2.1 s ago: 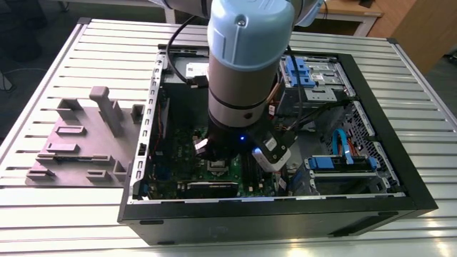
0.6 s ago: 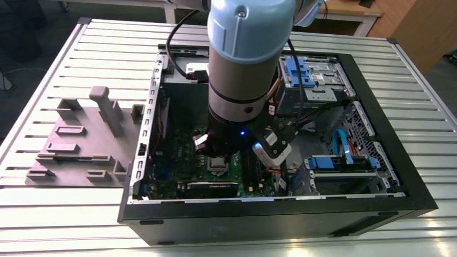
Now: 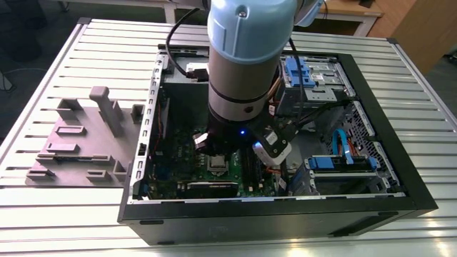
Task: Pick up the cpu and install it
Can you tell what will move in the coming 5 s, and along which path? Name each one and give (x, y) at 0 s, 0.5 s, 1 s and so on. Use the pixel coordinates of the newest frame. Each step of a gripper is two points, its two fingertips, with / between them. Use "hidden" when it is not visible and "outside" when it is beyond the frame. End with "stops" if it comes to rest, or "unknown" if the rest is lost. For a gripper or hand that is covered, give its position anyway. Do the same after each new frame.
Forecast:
gripper: (230, 158)/(230, 158) (230, 157)/(230, 157) (231, 156)/(231, 156) (231, 155)/(231, 155) (231, 154)/(231, 154) (231, 153)/(231, 153) (231, 152)/(231, 152) stops

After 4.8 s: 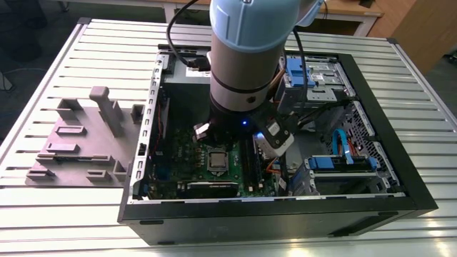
gripper: (231, 149)/(231, 149) (231, 148)/(231, 148) (231, 147)/(231, 147) (231, 146)/(231, 146) (231, 145)/(231, 145) (231, 144)/(231, 144) (231, 143)/(231, 143) (231, 142)/(231, 143) stops

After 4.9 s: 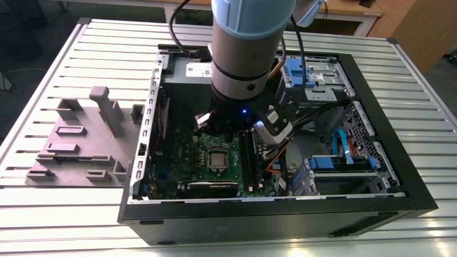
gripper: (231, 140)/(231, 140) (231, 138)/(231, 138) (231, 137)/(231, 137) (231, 136)/(231, 136) (231, 135)/(231, 135) (231, 134)/(231, 134) (231, 133)/(231, 133) (231, 132)/(231, 132) stops

